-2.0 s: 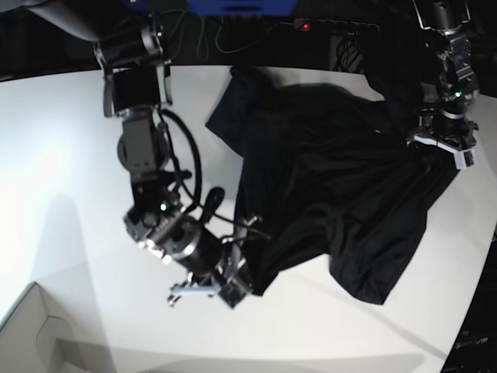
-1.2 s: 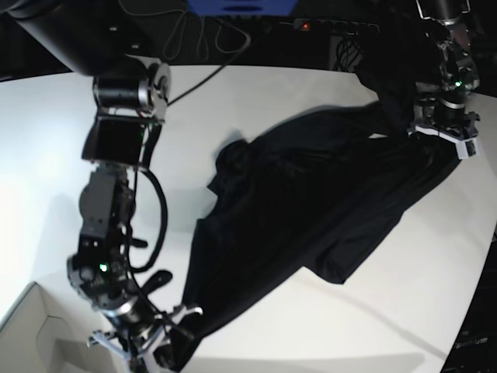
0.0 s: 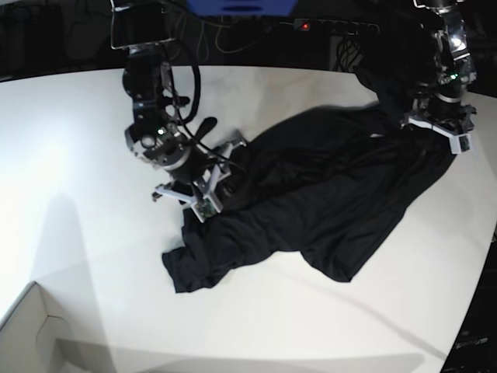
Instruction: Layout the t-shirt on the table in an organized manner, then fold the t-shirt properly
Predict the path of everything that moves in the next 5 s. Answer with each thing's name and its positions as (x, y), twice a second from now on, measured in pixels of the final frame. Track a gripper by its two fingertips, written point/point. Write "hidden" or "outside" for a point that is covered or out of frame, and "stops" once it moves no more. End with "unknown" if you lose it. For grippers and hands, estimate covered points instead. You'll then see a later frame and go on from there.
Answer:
black long-sleeve t-shirt: (318, 193) (315, 191) (299, 183) (283, 174) (283, 166) (282, 162) (282, 162) (282, 161) stops
robot's left gripper: (435, 145)/(410, 150) (436, 178)/(407, 177) (379, 216)/(352, 216) (401, 206)/(376, 208) (432, 192)/(409, 198) (433, 191)/(409, 196) (434, 187)/(410, 193) stops
robot's right gripper: (226, 192)/(211, 200) (237, 169)/(221, 177) (189, 152)/(186, 153) (140, 161)/(137, 162) (140, 177)/(123, 183) (208, 249)/(185, 262) (242, 277)/(219, 287) (227, 254)/(203, 263) (198, 204)/(173, 217) (235, 242)/(209, 257) (261, 237)/(237, 249)

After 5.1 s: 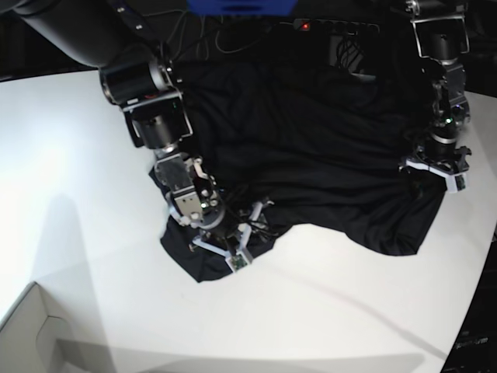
black long-sleeve t-shirt: (283, 157) (285, 157) (286, 160) (289, 163) (290, 165) (279, 176) (257, 200) (251, 204) (249, 206) (247, 212) (249, 215)
robot's left gripper: (435, 184)/(411, 190) (435, 181)/(411, 187) (436, 175)/(413, 180) (436, 175)/(412, 181) (437, 185)/(413, 191) (435, 204)/(412, 213) (430, 253)/(406, 259) (436, 244)/(410, 249) (395, 164)/(369, 167) (415, 211)/(391, 216) (404, 240)/(379, 243)
robot's right gripper: (262, 236)/(238, 248) (242, 264)/(240, 265) (221, 355)/(219, 356) (249, 297)/(219, 304) (203, 210)/(173, 220) (172, 231)/(169, 232) (147, 320)/(145, 320) (147, 293)/(123, 296) (127, 266)/(99, 267) (157, 165)/(128, 165) (159, 113)/(142, 114)

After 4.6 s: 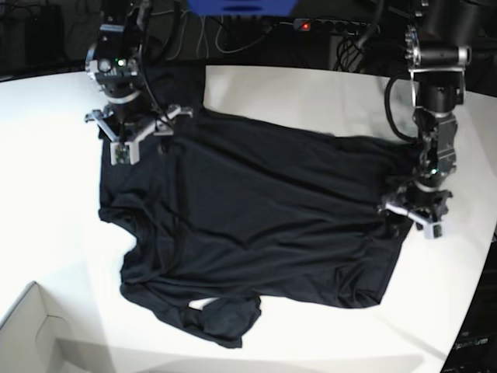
black long-sleeve t-shirt: (247, 213) (250, 215) (251, 219) (246, 229) (244, 237) (247, 237) (250, 237) (258, 239) (269, 246) stops
robot's left gripper: (411, 223)/(387, 228) (414, 237)/(389, 240) (405, 176)/(379, 181) (420, 206)/(397, 213) (423, 238)/(394, 241) (248, 150)/(220, 133) (200, 125)/(179, 106) (290, 179)/(289, 179) (303, 276)/(302, 275) (283, 256)/(260, 239) (337, 160)/(306, 147)
robot's right gripper: (160, 152)/(131, 151) (154, 117)/(148, 117) (189, 168)/(188, 169) (180, 237)/(179, 237) (117, 278)/(109, 278) (84, 232)/(71, 232) (82, 207)/(69, 207) (101, 191)/(88, 192) (119, 162)/(107, 164) (121, 148)/(108, 150) (121, 158)/(109, 160)

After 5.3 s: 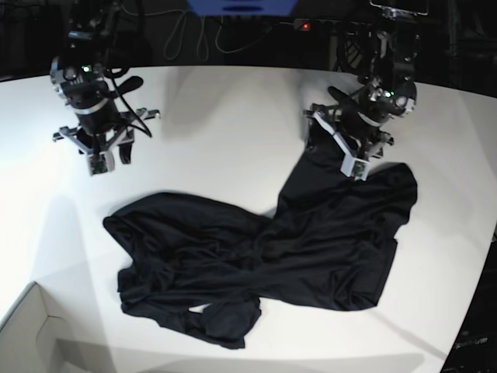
black long-sleeve t-shirt: (270, 249) (274, 249) (275, 248) (263, 243) (248, 220) (244, 212) (244, 211) (244, 211) (247, 207) (259, 200) (265, 197)
robot's left gripper: (339, 152)/(308, 143) (369, 150)/(369, 149) (423, 148)/(422, 148) (428, 150)/(428, 149) (427, 156)/(427, 156) (426, 153)/(423, 152) (413, 161)/(386, 155) (393, 167)/(367, 164) (393, 146)/(384, 145) (417, 137)/(408, 137) (427, 136)/(418, 136)
robot's right gripper: (124, 161)/(111, 163) (126, 181)/(113, 183) (166, 211)/(149, 215) (150, 194)/(134, 197) (95, 157)/(79, 160) (92, 168)/(75, 171) (101, 137)/(83, 140) (103, 129)/(85, 132) (102, 154)/(79, 158) (108, 166)/(86, 168) (111, 141)/(89, 144)

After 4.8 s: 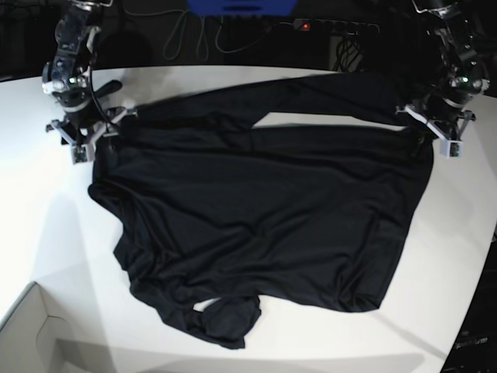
robot's left gripper: (420, 136)/(412, 136) (433, 142)/(424, 141) (460, 194)/(451, 194) (375, 292)/(367, 292) (383, 286)/(374, 286) (386, 258)/(383, 258) (416, 284)/(416, 284) (432, 258)/(416, 263) (462, 179)/(447, 188) (449, 85)/(435, 94) (435, 85)/(420, 92)
robot's right gripper: (112, 149)/(91, 152) (103, 159)/(80, 163) (111, 152)/(88, 155) (111, 131)/(87, 135) (111, 128)/(88, 132) (111, 128)/(88, 131) (112, 128)/(89, 132) (114, 130)/(89, 133) (123, 113)/(96, 116) (125, 106)/(98, 110) (126, 93)/(98, 97)

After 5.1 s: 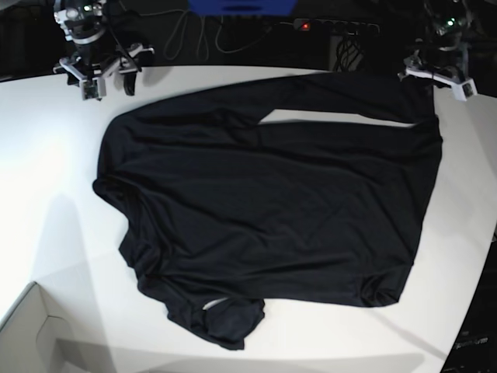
robot's left gripper: (435, 87)/(420, 94) (426, 96)/(423, 97) (417, 97)/(416, 97) (430, 92)/(428, 92) (448, 97)/(446, 97) (462, 92)/(461, 93) (465, 92)/(464, 93) (464, 91)/(463, 92) (464, 91)/(462, 92) (464, 93)/(462, 93) (465, 98)/(464, 98)
robot's right gripper: (129, 92)/(101, 96) (156, 84)/(128, 89) (167, 108)/(140, 113) (160, 104)/(154, 105) (145, 97)/(144, 97) (145, 71)/(144, 71) (147, 64)/(146, 64) (192, 76)/(167, 83) (195, 87)/(171, 93) (187, 92)/(179, 94) (170, 86)/(169, 86)

